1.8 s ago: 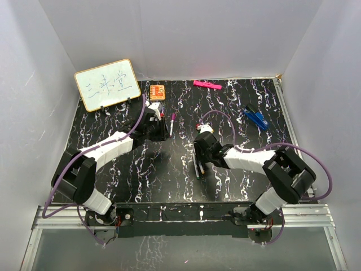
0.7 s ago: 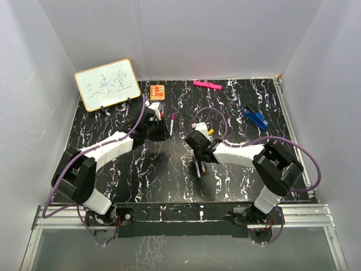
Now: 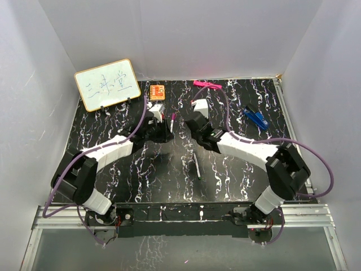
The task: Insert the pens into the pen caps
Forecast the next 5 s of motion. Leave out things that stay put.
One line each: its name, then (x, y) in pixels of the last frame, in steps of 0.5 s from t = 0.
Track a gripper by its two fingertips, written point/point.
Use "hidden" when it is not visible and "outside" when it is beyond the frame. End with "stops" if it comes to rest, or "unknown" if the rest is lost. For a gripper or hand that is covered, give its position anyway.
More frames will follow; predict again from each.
white pen with yellow tip: hidden (193, 113) (192, 116) (188, 118) (185, 119) (184, 122) (180, 127) (174, 132) (171, 134) stops
robot's left gripper: (171, 137)/(174, 137) (182, 132)/(186, 134) (185, 130)/(189, 132) (187, 128)/(191, 130) (188, 126)/(191, 127) (189, 126)/(190, 127) (184, 132)/(184, 133) (176, 139)/(177, 139) (173, 141)/(174, 141) stops
robot's right gripper: (197, 129)/(198, 129) (198, 105)/(200, 105) (191, 108)/(192, 108) (188, 111)/(189, 111) (183, 115)/(184, 115) (184, 115)/(185, 115) (188, 110)/(198, 109) (201, 104)/(209, 106) (203, 121)/(210, 123) (207, 122)/(213, 125) (206, 128)/(213, 131)

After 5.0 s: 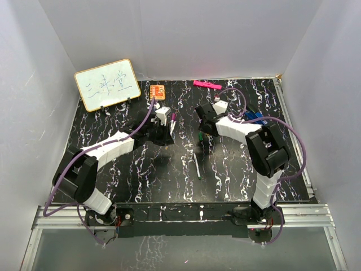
white pen with yellow tip: (171, 134) (171, 134) (171, 134) (171, 134) (171, 134) (170, 134) (172, 133) (179, 132) (188, 129) stops
yellow pen cap: hidden hidden hidden (209, 133) (209, 133) (208, 132) (204, 124) (199, 104) (194, 105) stops
robot's left gripper: (172, 142)/(173, 142) (173, 142)/(174, 142) (173, 142)/(174, 142) (172, 141)/(173, 142) (172, 141)/(173, 141) (172, 140)/(173, 140) (174, 139)/(175, 139) (184, 139)/(185, 139) (195, 136)/(195, 137) (194, 138)/(195, 139) (195, 140)/(196, 140)
robot's right gripper: (206, 128)/(213, 131) (207, 131)/(214, 133) (209, 132)/(213, 134) (210, 132)/(213, 134) (210, 132)/(213, 133) (210, 131)/(212, 132) (204, 116)/(206, 117) (199, 100)/(201, 100) (194, 102)/(195, 101) stops

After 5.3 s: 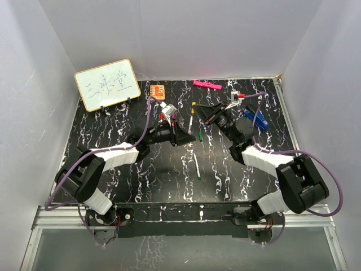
white pen with yellow tip: (190, 131) (190, 130) (189, 129) (189, 129) (189, 128) (187, 127) (185, 124) (180, 121) (179, 114) (181, 116) (178, 122)
yellow pen cap: (193, 108) (192, 108) (192, 109) (191, 110) (190, 111) (186, 111) (182, 110) (179, 106) (178, 99) (182, 102) (181, 110)
robot's left gripper: (195, 138)/(196, 139) (195, 137)/(196, 138) (195, 137)/(196, 137) (195, 137)/(196, 137) (195, 136)/(195, 136) (193, 133)/(194, 133) (190, 126)/(191, 126) (186, 123)/(186, 123) (185, 116)/(186, 117) (183, 124)/(185, 124) (180, 127)/(181, 127)
robot's right gripper: (194, 105)/(195, 104) (192, 105)/(193, 105) (192, 105)/(193, 105) (192, 106)/(193, 106) (190, 109)/(191, 109) (186, 111)/(187, 111) (181, 108)/(182, 107) (178, 109)/(179, 108) (179, 108)/(181, 108) (198, 99)/(202, 100) (197, 104)/(201, 104)

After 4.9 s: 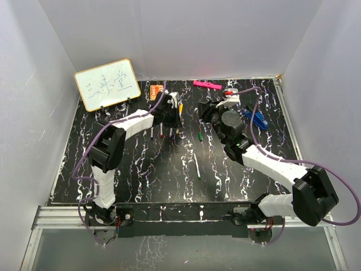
white pen with yellow tip: (179, 121) (177, 127) (178, 128) stops
yellow pen cap: (181, 108) (179, 115) (181, 117) (183, 120) stops
white pen with green tip: (197, 166) (197, 166) (197, 166) (197, 166) (197, 166) (197, 166) (197, 167) (198, 149) (198, 130) (195, 121) (190, 120)
robot's left gripper: (181, 127)/(182, 127) (178, 133)/(179, 133) (178, 133)/(181, 133) (177, 132)/(181, 132) (173, 124)/(178, 124) (167, 129)/(172, 129) (166, 128)/(171, 128) (166, 128)/(171, 128) (167, 130)/(172, 131) (182, 131)/(187, 134) (186, 130)/(191, 133)
robot's right gripper: (198, 102)/(202, 102) (195, 109)/(199, 109) (194, 114)/(198, 115) (196, 117)/(200, 117) (195, 136)/(202, 135) (193, 156)/(200, 154) (191, 161)/(197, 159) (191, 161)/(192, 160) (207, 130)/(208, 130) (194, 114)/(195, 114) (190, 112)/(191, 112)

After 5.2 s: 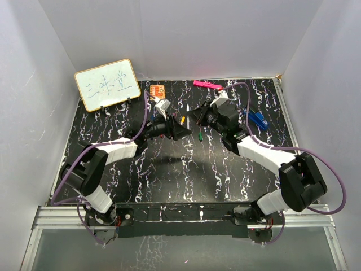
white pen with green tip: (188, 120) (186, 121) (183, 126) (181, 130) (179, 134) (177, 137) (178, 137) (178, 136) (178, 135) (182, 137) (191, 136)
green pen cap: (200, 137) (200, 137) (200, 137) hidden hidden hidden hidden hidden hidden hidden (203, 112)
robot's left gripper: (187, 129)/(192, 131) (190, 128)/(190, 128) (186, 134)/(187, 134) (177, 142)/(178, 142) (176, 145)/(177, 146) (178, 146)/(179, 147) (178, 147)/(179, 147) (179, 146)/(180, 146) (179, 145)/(180, 145) (180, 145)/(181, 146) (194, 148)/(195, 148)
robot's right gripper: (188, 112)/(188, 112) (185, 113)/(186, 113) (192, 111)/(196, 111) (203, 130)/(207, 130) (201, 132)/(204, 132) (200, 135)/(204, 135) (199, 135)/(202, 135) (199, 136)/(201, 136) (200, 136)/(201, 136) (204, 128)/(206, 128) (205, 107)/(206, 107)

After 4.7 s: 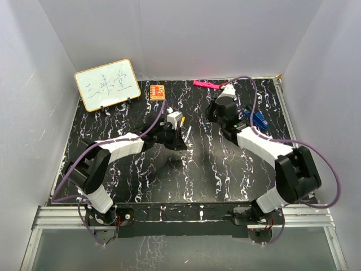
white pen with green tip: (186, 138) (195, 134) stops
green pen cap: hidden (203, 112) (202, 111) (201, 112) (201, 112) (200, 113) (200, 113) (200, 113) (199, 114) (198, 116) (197, 117)
robot's left gripper: (186, 148)/(187, 148) (196, 144)/(197, 144) (197, 141)/(198, 141) stops
robot's right gripper: (206, 110)/(207, 110) (204, 107)/(205, 107) (205, 107)/(205, 107) (204, 107)/(204, 108) (203, 108)/(204, 108) (202, 108)/(203, 108) (201, 109)/(202, 109) (201, 109)/(202, 109) (201, 109)/(202, 109) (201, 109)/(202, 110) (199, 114)/(199, 115)

